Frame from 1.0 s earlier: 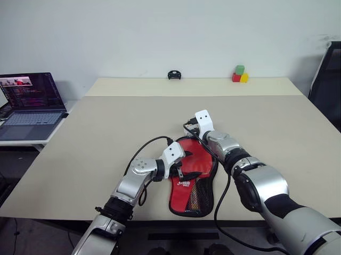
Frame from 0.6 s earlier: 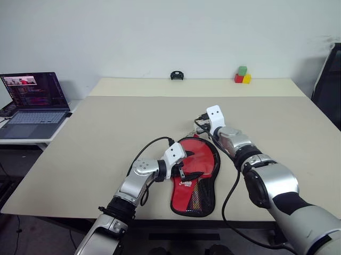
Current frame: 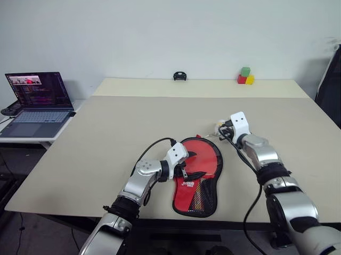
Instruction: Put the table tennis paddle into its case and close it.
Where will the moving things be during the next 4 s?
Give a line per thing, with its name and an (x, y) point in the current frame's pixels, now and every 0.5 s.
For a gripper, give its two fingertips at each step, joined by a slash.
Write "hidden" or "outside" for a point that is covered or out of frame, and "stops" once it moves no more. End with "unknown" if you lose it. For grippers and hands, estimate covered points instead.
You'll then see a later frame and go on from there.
red and black paddle case: (197, 176) (199, 177) (202, 177) (206, 177) (213, 179) (215, 179) (218, 180) stops
white plush zipper charm: (222, 128) (233, 146) (242, 165) (247, 188) (246, 222) (235, 243) (226, 242) (218, 239) (220, 232)
left gripper: (197, 154)/(207, 173) (199, 154)/(209, 174) (203, 155)/(212, 174) (207, 155)/(216, 175) (214, 157)/(222, 176) (217, 157)/(225, 177) (220, 157)/(228, 177) stops
right gripper: (220, 132)/(224, 129) (231, 150)/(236, 147) (241, 170)/(245, 166) (248, 194)/(251, 190) (247, 229)/(250, 224) (236, 252)/(240, 245) (237, 232)/(243, 221) (240, 203)/(249, 188) (243, 176)/(256, 160)

